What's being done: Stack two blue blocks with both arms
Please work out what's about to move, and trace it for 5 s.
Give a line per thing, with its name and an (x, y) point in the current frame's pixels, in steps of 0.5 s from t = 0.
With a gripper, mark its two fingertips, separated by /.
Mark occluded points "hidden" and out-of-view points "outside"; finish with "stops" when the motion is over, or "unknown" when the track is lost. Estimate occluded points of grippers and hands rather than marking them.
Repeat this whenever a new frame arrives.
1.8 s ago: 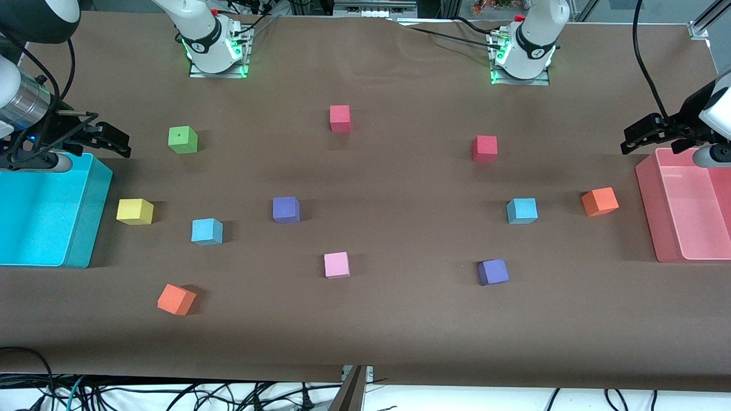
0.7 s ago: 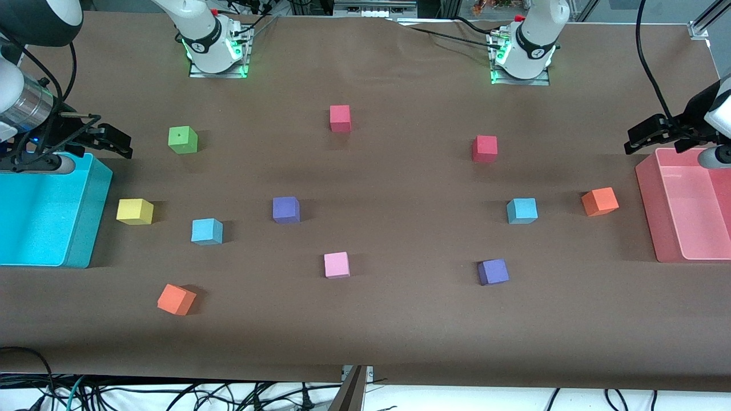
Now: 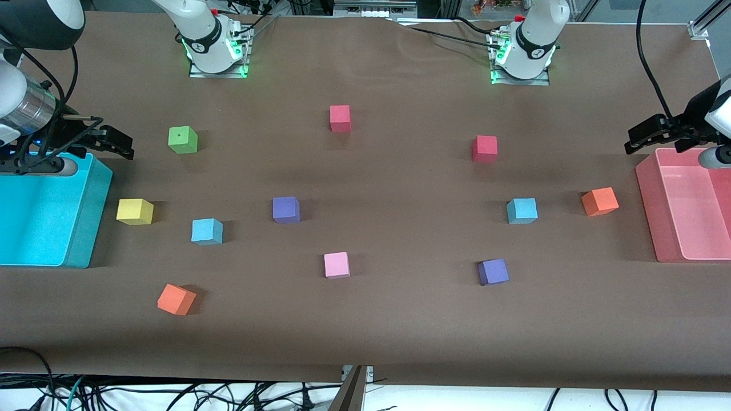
light blue block: (207, 232) (207, 232) (207, 232) (207, 232) (207, 232) (207, 232) (203, 229) (238, 207) (308, 195) (340, 198) (339, 201)
robot's left gripper: (628, 149)/(674, 148) (628, 150)/(675, 148) (628, 150)/(674, 148) (628, 150)/(674, 149) (628, 151)/(674, 149) (628, 151)/(675, 149) (628, 151)/(675, 149) (628, 151)/(675, 149) (628, 151)/(675, 149) (631, 152)/(677, 150) (628, 166)/(672, 162)
robot's right gripper: (87, 155)/(130, 156) (88, 155)/(131, 156) (105, 161)/(146, 162) (153, 208)/(186, 209) (177, 226)/(208, 225) (191, 236)/(220, 235) (193, 241)/(213, 241) (214, 208)/(236, 208) (311, 184)/(331, 185) (332, 202)/(350, 202) (330, 207)/(349, 207)

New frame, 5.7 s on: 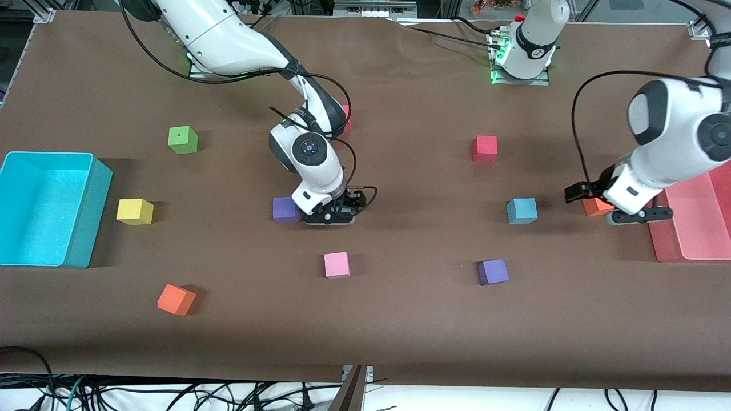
light blue block: (522, 210) (522, 210) (522, 210) (514, 208) (506, 205) (498, 202) (433, 186) (372, 176) hidden (340, 189) (339, 191)
robot's left gripper: (569, 199)/(604, 197) (531, 208)/(563, 206) (515, 212)/(544, 210) (507, 210)/(534, 209) (511, 209)/(530, 209) (494, 198)/(515, 199) (423, 180)/(445, 182) (364, 171)/(385, 170) (344, 182)/(364, 180) (335, 191)/(355, 189) (331, 190)/(351, 187)
robot's right gripper: (326, 210)/(356, 210) (314, 208)/(347, 205) (302, 179)/(332, 164) (301, 185)/(326, 166) (312, 186)/(333, 165) (317, 185)/(337, 164) (313, 192)/(332, 171) (316, 203)/(335, 181) (323, 206)/(341, 184) stops

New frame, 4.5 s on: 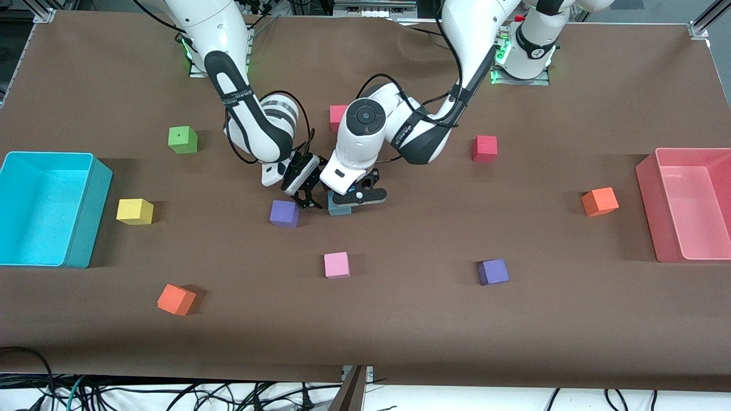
robot's left gripper: (335, 191)/(355, 189) (331, 190)/(351, 188) (329, 188)/(348, 186) (328, 190)/(347, 188) (322, 192)/(353, 188) (338, 202)/(370, 196) (427, 194)/(464, 187) (547, 157)/(588, 153) (604, 146)/(647, 141) (622, 141)/(668, 135) (624, 140)/(671, 134)
robot's right gripper: (322, 206)/(340, 184) (322, 206)/(340, 184) (322, 206)/(340, 184) (322, 206)/(340, 184) (322, 206)/(340, 184) (317, 209)/(335, 187) (300, 190)/(321, 170) (310, 169)/(332, 154) (325, 163)/(342, 150) (295, 158)/(314, 143) (206, 155)/(237, 139)

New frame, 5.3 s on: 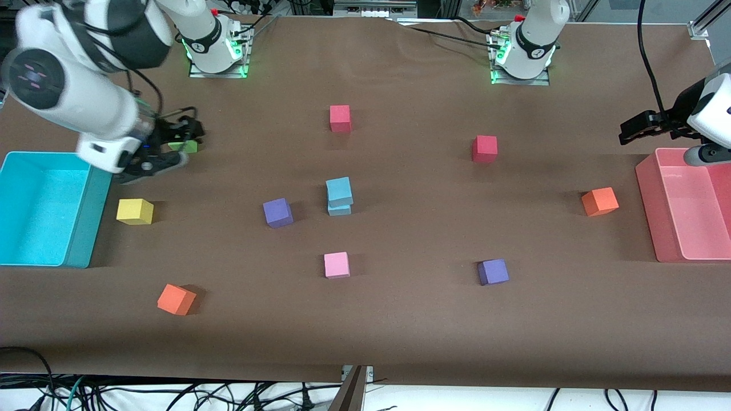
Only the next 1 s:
robot's right gripper: (158, 154)/(196, 141) (66, 136)/(112, 132) (64, 141)/(108, 140)

